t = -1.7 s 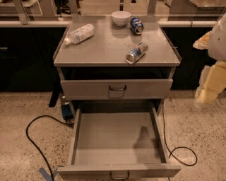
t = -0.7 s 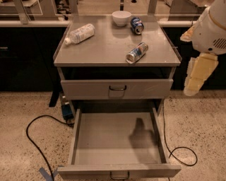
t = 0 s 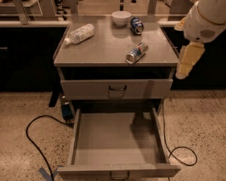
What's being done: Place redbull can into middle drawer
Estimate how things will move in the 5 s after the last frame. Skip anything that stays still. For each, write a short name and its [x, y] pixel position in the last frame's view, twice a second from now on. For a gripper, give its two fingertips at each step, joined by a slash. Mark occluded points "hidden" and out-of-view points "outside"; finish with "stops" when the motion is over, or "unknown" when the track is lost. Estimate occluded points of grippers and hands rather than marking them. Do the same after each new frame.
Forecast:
robot gripper with yellow fingers: [179, 77]/[175, 28] [168, 70]/[162, 24] [159, 67]/[156, 24] [158, 66]/[155, 22] [154, 60]/[150, 15] [150, 55]/[142, 9] [146, 54]/[133, 11] [144, 55]/[131, 15] [143, 56]/[131, 17] [142, 57]/[131, 22] [141, 63]/[130, 30]

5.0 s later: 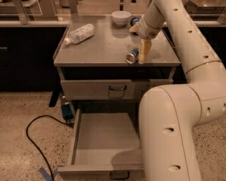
silver and blue Red Bull can: [137, 53] [137, 53] [136, 53] [136, 53] [137, 54] [137, 51] [136, 48] [135, 50] [135, 60] [135, 70] [136, 73]
robot gripper with yellow fingers: [141, 63]/[130, 30] [141, 65]/[129, 34] [139, 65]/[129, 41] [137, 63]/[130, 46] [136, 63]/[131, 47] [135, 60]/[131, 46] [133, 57]/[129, 41] [132, 59]/[129, 43] [132, 70]/[130, 53] [132, 79]/[130, 62] [133, 82]/[130, 66]

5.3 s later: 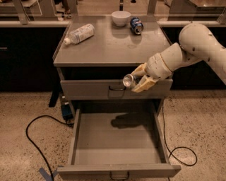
silver and blue Red Bull can: [136, 82] [138, 95] [138, 107] [139, 106] [140, 106] [139, 113] [138, 118] [133, 127] [130, 133] [128, 136] [126, 141]
robot gripper with yellow fingers: [133, 91]/[131, 75] [135, 104]/[133, 89] [136, 116]/[133, 101] [137, 115]/[134, 99] [138, 115]/[135, 100] [137, 122]/[134, 107] [136, 127]/[133, 113] [130, 135]/[127, 122] [126, 141]/[124, 128] [124, 145]/[123, 131] [122, 150]/[121, 136]

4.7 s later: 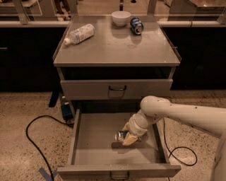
silver and blue Red Bull can: [128, 136] [125, 144] [124, 148] [123, 148] [122, 147] [122, 145] [122, 145] [121, 142] [120, 139] [121, 140] [122, 141]
robot gripper with yellow fingers: [124, 145]/[123, 131] [121, 152]/[120, 139] [120, 156]/[118, 142] [119, 156]/[118, 142] [118, 153]/[118, 140] [118, 150]/[119, 139] [118, 150]/[120, 138] [116, 147]/[118, 136] [115, 144]/[117, 132] [116, 145]/[118, 134] [117, 146]/[119, 135]

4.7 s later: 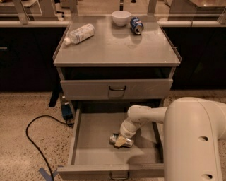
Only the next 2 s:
robot gripper with yellow fingers: [117, 146]/[119, 134] [117, 146]/[119, 135] [117, 147]/[119, 135] [117, 149]/[119, 134] [117, 156]/[120, 130]

